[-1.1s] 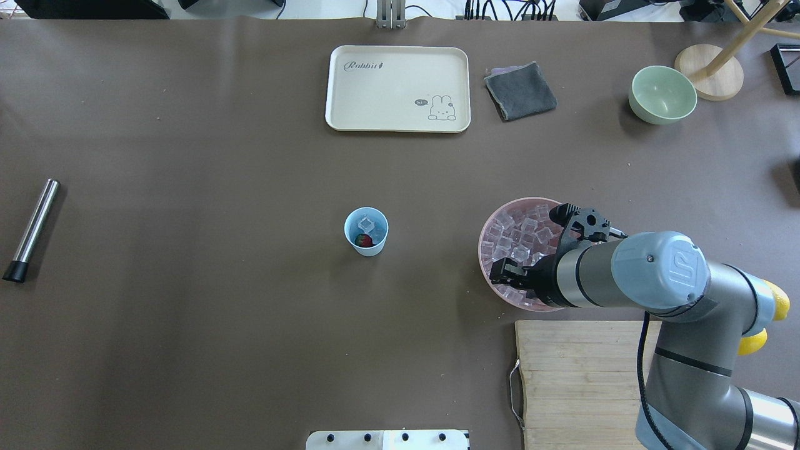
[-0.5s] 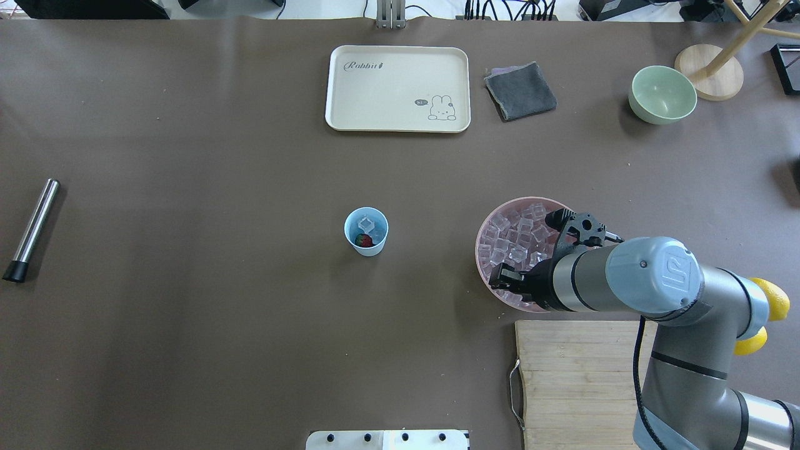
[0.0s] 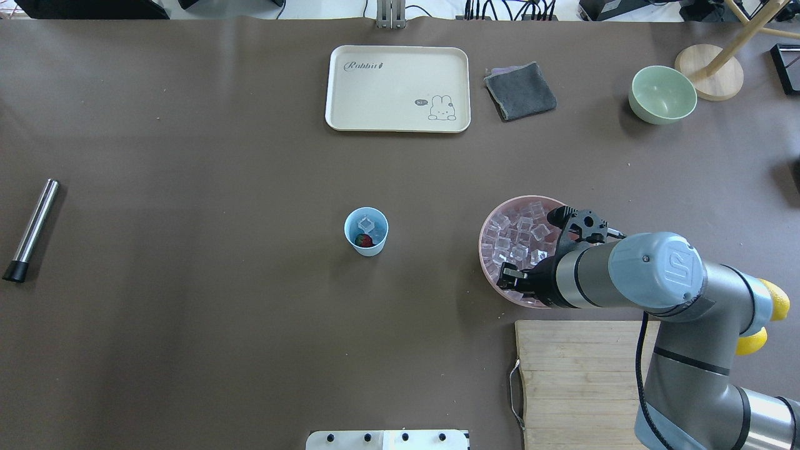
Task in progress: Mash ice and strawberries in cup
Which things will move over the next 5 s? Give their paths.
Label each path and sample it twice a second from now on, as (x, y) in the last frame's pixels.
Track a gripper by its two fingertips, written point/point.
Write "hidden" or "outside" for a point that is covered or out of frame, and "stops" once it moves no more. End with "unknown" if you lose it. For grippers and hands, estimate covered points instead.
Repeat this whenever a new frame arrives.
clear ice cube: hidden hidden (518, 262) (460, 219) (420, 194) (380, 198) (366, 222) (368, 237) stops
right gripper: (499, 284)/(511, 290) (507, 273)/(520, 280) (511, 261)/(524, 267) (454, 213)/(470, 219) (414, 188)/(430, 195) (374, 191)/(390, 198) (358, 216)/(375, 222) (356, 209)/(379, 216) (414, 180)/(439, 180) (529, 148)/(552, 142) (629, 124)/(648, 116)

